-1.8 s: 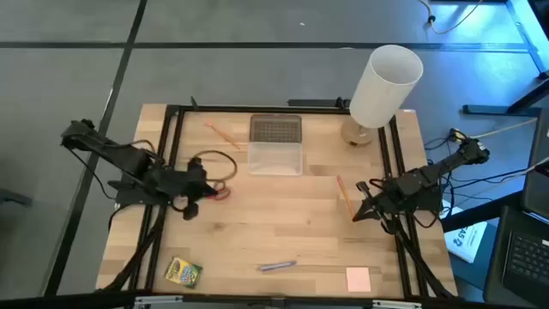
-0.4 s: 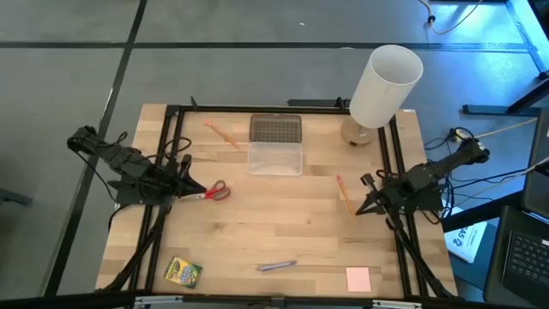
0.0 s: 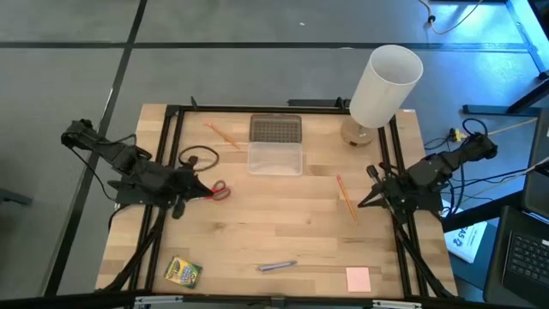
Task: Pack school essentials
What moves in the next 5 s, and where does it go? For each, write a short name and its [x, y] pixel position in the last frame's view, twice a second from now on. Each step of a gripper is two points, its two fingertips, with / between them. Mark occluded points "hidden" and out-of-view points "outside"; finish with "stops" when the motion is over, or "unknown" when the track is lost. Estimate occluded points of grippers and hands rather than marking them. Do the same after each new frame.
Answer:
robot's right gripper: [358, 208]/[357, 207] [346, 216]/[346, 215] [341, 222]/[340, 221] [336, 226]/[336, 225] [335, 209]/[335, 209] [339, 190]/[340, 188] [335, 179]/[341, 175] [337, 180]/[343, 176] [337, 178]/[342, 174] [337, 180]/[342, 176] [337, 179]/[338, 178]

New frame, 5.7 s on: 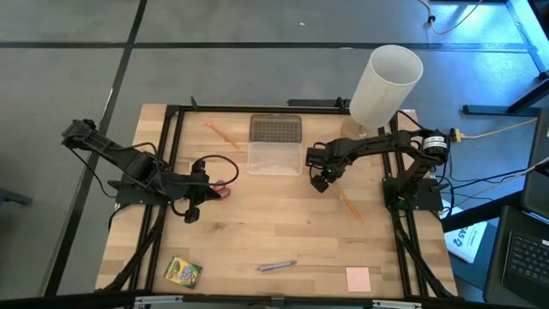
orange pencil: [347, 199] [334, 190] [309, 171] [282, 158] [274, 155] [282, 162] [284, 164] [285, 166] [287, 168] stops
clear pencil case with gray lid: [275, 145] [275, 145] [275, 145] [275, 145] [275, 145] [278, 146] [280, 147] [282, 148] stops
robot's right gripper: [330, 177]/[331, 176] [320, 172]/[321, 171] [289, 154]/[289, 152] [264, 146]/[264, 144] [261, 150]/[261, 148] [266, 156]/[266, 154] [266, 158]/[266, 156] [265, 164]/[265, 162] [267, 167]/[267, 166] [268, 171]/[267, 167] [271, 170]/[271, 164]

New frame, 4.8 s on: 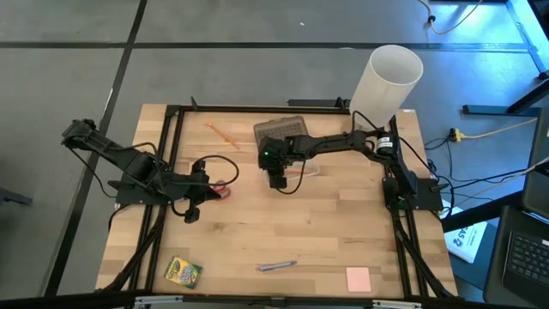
robot's left gripper: [221, 197]/[221, 198] [221, 197]/[221, 198] [219, 204]/[219, 204] [226, 231]/[226, 231] [230, 248]/[230, 248] [226, 252]/[226, 252] stops
robot's right gripper: [268, 172]/[268, 166] [270, 169]/[269, 163] [274, 211]/[271, 204] [283, 245]/[279, 237] [280, 257]/[277, 249] [272, 274]/[267, 264] [268, 277]/[264, 268] [267, 272]/[263, 263] [268, 273]/[264, 264] [268, 271]/[265, 263] [268, 267]/[267, 264]

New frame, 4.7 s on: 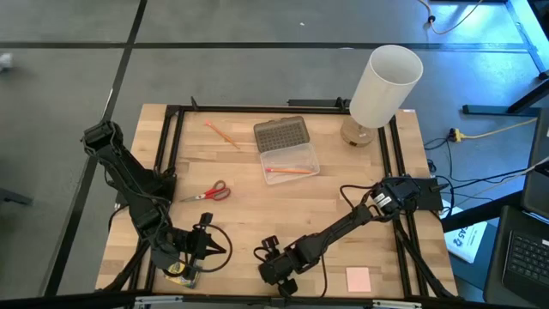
robot's left gripper: [226, 252]/[226, 252] [226, 252]/[226, 252] [226, 252]/[226, 252] [226, 252]/[226, 252] [226, 252]/[226, 252] [226, 252]/[226, 252] [226, 252]/[226, 252] [229, 245]/[229, 245] [234, 236]/[234, 236] [237, 230]/[237, 230] [237, 229]/[237, 230]
robot's right gripper: [268, 269]/[266, 264] [268, 267]/[267, 264] [266, 262]/[265, 259] [267, 248]/[266, 244] [267, 230]/[266, 227] [269, 221]/[268, 218] [272, 209]/[272, 206] [275, 183]/[274, 180] [279, 171]/[278, 168] [277, 174]/[277, 171] [278, 180]/[278, 178]

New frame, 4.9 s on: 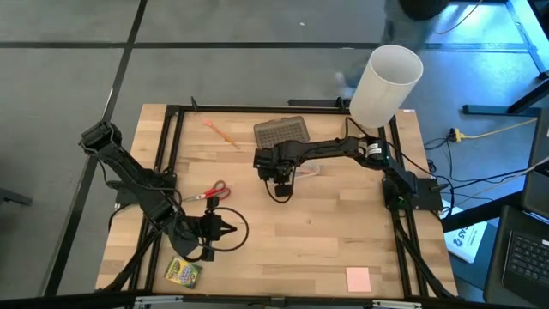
robot's left gripper: [237, 229]/[237, 230] [237, 230]/[237, 230] [237, 229]/[237, 230] [237, 230]/[237, 230] [237, 230]/[237, 230] [236, 228]/[236, 228] [227, 209]/[227, 209] [217, 199]/[217, 199] [217, 198]/[218, 199] [217, 194]/[221, 199] [224, 193]/[228, 198]
robot's right gripper: [278, 179]/[278, 176] [277, 186]/[277, 183] [276, 187]/[276, 184] [276, 188]/[276, 184] [276, 189]/[276, 183] [273, 186]/[273, 179] [263, 185]/[261, 177] [267, 196]/[265, 187] [275, 202]/[272, 193] stops

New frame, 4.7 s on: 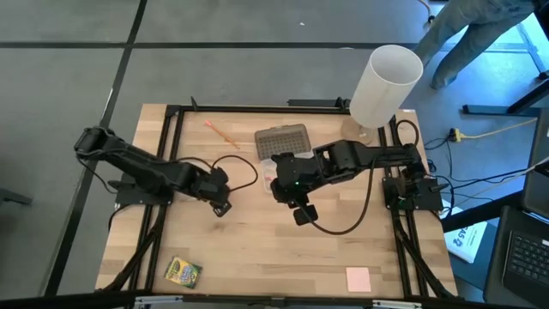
red-handled scissors: [209, 193] [209, 193] [209, 193] [209, 193] [209, 193] [209, 193] [210, 194] [211, 192] hidden hidden [276, 167]
robot's left gripper: [218, 193]/[223, 198] [224, 192]/[228, 197] [223, 192]/[227, 197] [226, 192]/[230, 197] [225, 193]/[228, 198] [225, 194]/[228, 197] [227, 196]/[228, 196] [235, 196]/[235, 196] [253, 194]/[253, 194] [275, 180]/[275, 180] [296, 173]/[296, 173]
robot's right gripper: [279, 202]/[276, 193] [280, 202]/[276, 193] [280, 202]/[277, 193] [280, 202]/[277, 193] [281, 202]/[278, 193] [282, 202]/[278, 193] [289, 199]/[286, 190] [296, 196]/[294, 187] [301, 194]/[299, 184] [311, 177]/[311, 167] [312, 177]/[310, 167]

